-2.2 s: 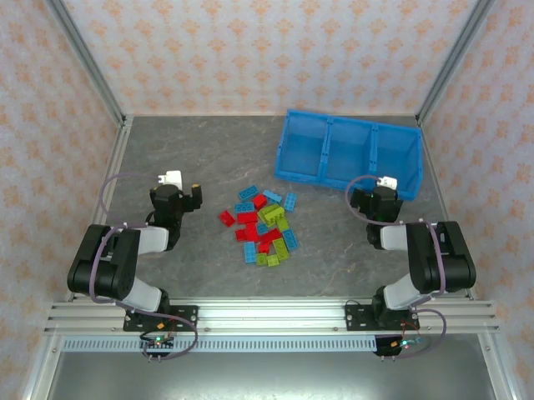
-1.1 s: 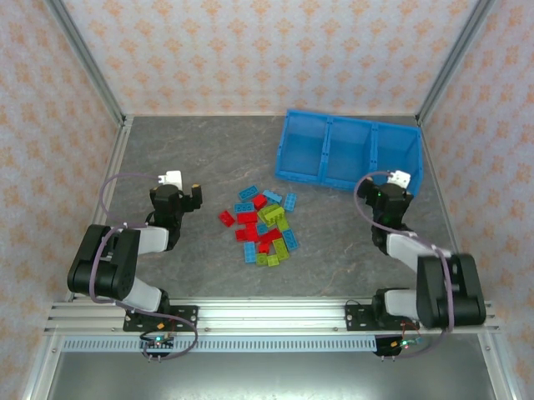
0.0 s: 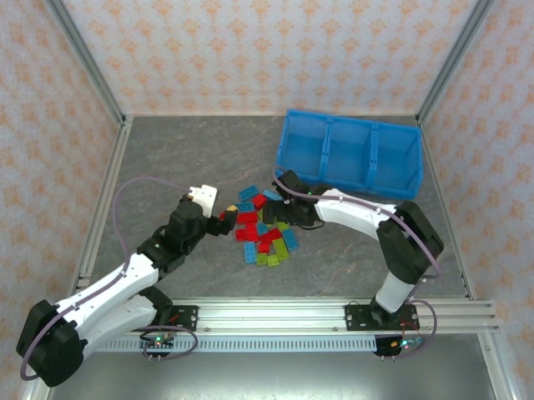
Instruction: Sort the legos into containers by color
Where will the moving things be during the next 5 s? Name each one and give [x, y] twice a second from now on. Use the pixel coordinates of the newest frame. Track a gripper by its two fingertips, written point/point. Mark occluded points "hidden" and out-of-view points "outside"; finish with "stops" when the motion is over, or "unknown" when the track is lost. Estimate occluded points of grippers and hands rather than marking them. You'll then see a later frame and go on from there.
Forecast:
green lego brick: [275, 214] hidden hidden hidden hidden hidden [386, 179] stops
robot's left gripper: [202, 197]/[232, 207] [198, 196]/[229, 205] [198, 197]/[229, 206] [223, 201]/[248, 219] [227, 203]/[250, 222] [210, 196]/[239, 205] [273, 189]/[296, 191] [286, 198]/[301, 201] [289, 201]/[295, 202] [331, 167]/[338, 169] [334, 156]/[347, 159]
robot's right gripper: [270, 217]/[297, 218] [269, 214]/[286, 220] [279, 212]/[287, 215] [335, 169]/[343, 173] [391, 160]/[400, 168] [383, 154]/[395, 167] [326, 211]/[344, 217] [342, 210]/[362, 217] [341, 209]/[361, 217] [353, 205]/[371, 215] [357, 206]/[375, 217]

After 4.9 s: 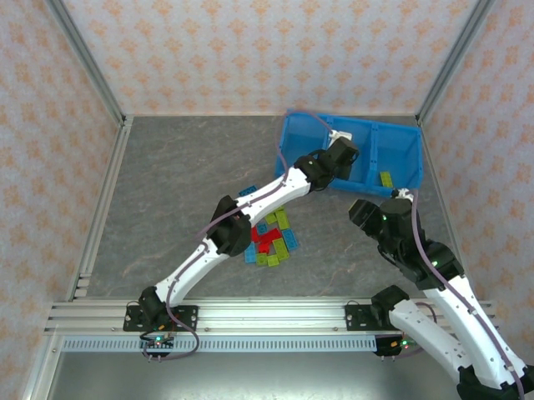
red lego brick: hidden hidden [226, 218] [226, 218] hidden [228, 208] [228, 208] [228, 206] [229, 201] hidden [306, 156]
robot's left gripper: [334, 158]/[344, 160] [334, 152]/[349, 157] [254, 172]/[270, 175] [209, 210]/[226, 207] [216, 218]/[232, 213] [218, 211]/[233, 206] [217, 201]/[233, 196] [222, 206]/[231, 203] [264, 169]/[272, 168] [299, 137]/[308, 138] [283, 141]/[296, 143]
robot's right gripper: [357, 206]/[374, 217] [358, 206]/[376, 217] [309, 209]/[328, 215] [279, 204]/[299, 208] [289, 206]/[310, 210] [291, 206]/[312, 209] [292, 206]/[313, 210] [293, 206]/[315, 210] [311, 194]/[332, 201] [337, 201]/[358, 210] [335, 204]/[358, 212]

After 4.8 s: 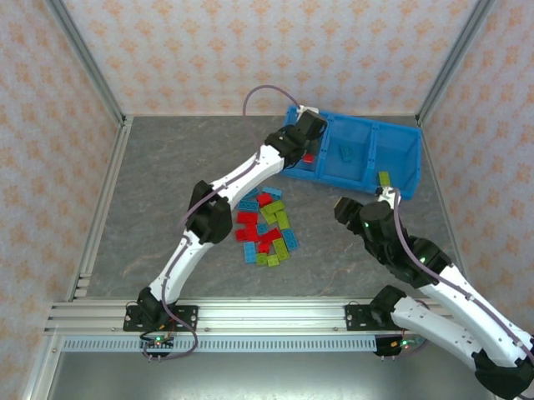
blue lego brick: [290, 239] [290, 239] [290, 239] [293, 238] [296, 238] hidden hidden hidden hidden [351, 168] [351, 168]
robot's left gripper: [298, 134]/[310, 136] [248, 163]/[262, 167] [223, 216]/[240, 226] [216, 210]/[238, 221] [216, 209]/[239, 221] [236, 217]/[257, 237] [219, 209]/[246, 224] [210, 206]/[239, 218] [209, 208]/[237, 220] [209, 208]/[238, 220] [234, 220]/[256, 240]
robot's right gripper: [343, 202]/[364, 211] [301, 209]/[323, 212] [285, 229]/[300, 230] [283, 235]/[296, 237] [292, 235]/[301, 235] [335, 187]/[341, 189] [343, 149]/[352, 153] [325, 157]/[339, 162] [277, 218]/[295, 217] [280, 222]/[290, 221] [299, 199]/[307, 200]

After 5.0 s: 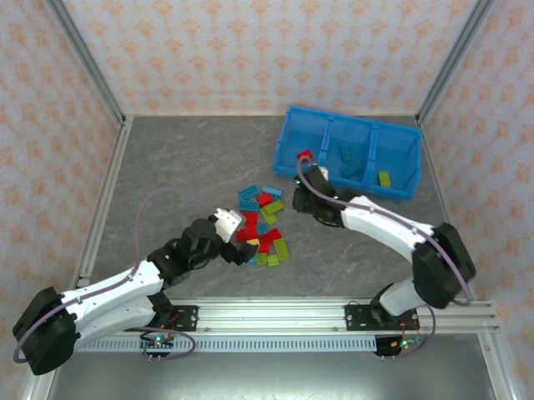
green lego brick: [274, 207] [274, 207] [274, 207] [274, 207] [274, 207] hidden hidden hidden [385, 154] hidden [382, 162]
robot's left gripper: [234, 220]/[256, 240] [232, 217]/[255, 237] [219, 210]/[246, 225] [207, 206]/[237, 218] [207, 208]/[237, 220] [207, 208]/[237, 221] [208, 208]/[237, 221] [226, 214]/[251, 233] [225, 214]/[250, 232] [200, 209]/[231, 218] [191, 209]/[223, 215]
robot's right gripper: [299, 198]/[308, 199] [398, 152]/[406, 159] [383, 149]/[398, 164] [273, 199]/[300, 197] [264, 208]/[288, 199] [266, 212]/[284, 205] [274, 211]/[290, 207] [344, 160]/[359, 169] [383, 135]/[400, 158] [299, 162]/[324, 170] [260, 197]/[283, 198]

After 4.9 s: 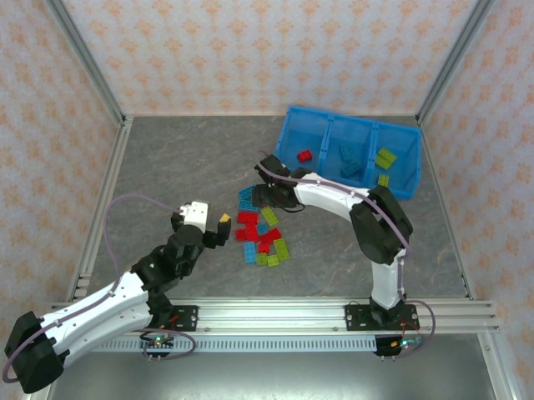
red lego brick: [305, 156] [305, 156] [305, 156] hidden [312, 150] [312, 146] stops
red lego brick: hidden hidden hidden hidden [290, 155] [296, 160] [300, 164] [300, 164] [300, 164] hidden hidden
robot's left gripper: [192, 209]/[224, 215] [192, 210]/[224, 216] [193, 209]/[225, 216] [197, 210]/[228, 218] [196, 210]/[227, 218] [200, 209]/[231, 216] [241, 193]/[267, 198] [235, 202]/[259, 206] [241, 205]/[257, 207] [289, 189]/[306, 194] [340, 152]/[355, 159]
robot's right gripper: [259, 199]/[282, 199] [257, 198]/[279, 201] [262, 199]/[276, 200] [277, 175]/[289, 177] [293, 123]/[309, 127] [296, 148]/[321, 153] [296, 209]/[324, 209] [294, 210]/[323, 210] [293, 210]/[322, 210] [320, 189]/[350, 196] [347, 191]/[375, 204]

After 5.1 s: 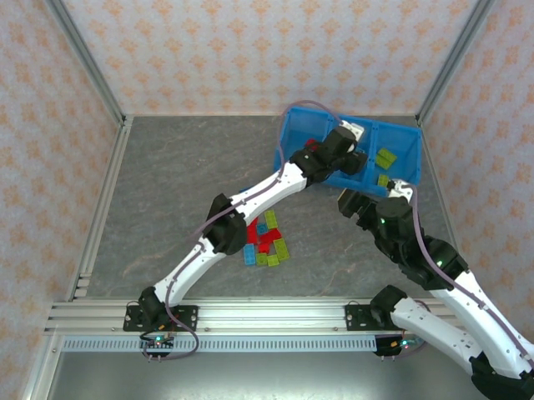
blue lego brick: hidden [270, 191] [270, 191] [270, 191] hidden hidden hidden [336, 147] stops
robot's left gripper: [342, 147]/[360, 155] [329, 145]/[351, 156] [235, 174]/[262, 184] [193, 209]/[223, 219] [199, 211]/[229, 225] [201, 212]/[230, 227] [203, 213]/[231, 228] [204, 213]/[232, 229] [211, 216]/[238, 232] stops
robot's right gripper: [347, 193]/[376, 205] [343, 195]/[371, 207] [281, 200]/[310, 201] [260, 198]/[282, 185] [266, 201]/[277, 192] [279, 209]/[283, 207] [334, 157]/[339, 158] [340, 140]/[353, 146] [281, 182]/[299, 183] [267, 214]/[285, 215] [271, 219]/[283, 221]

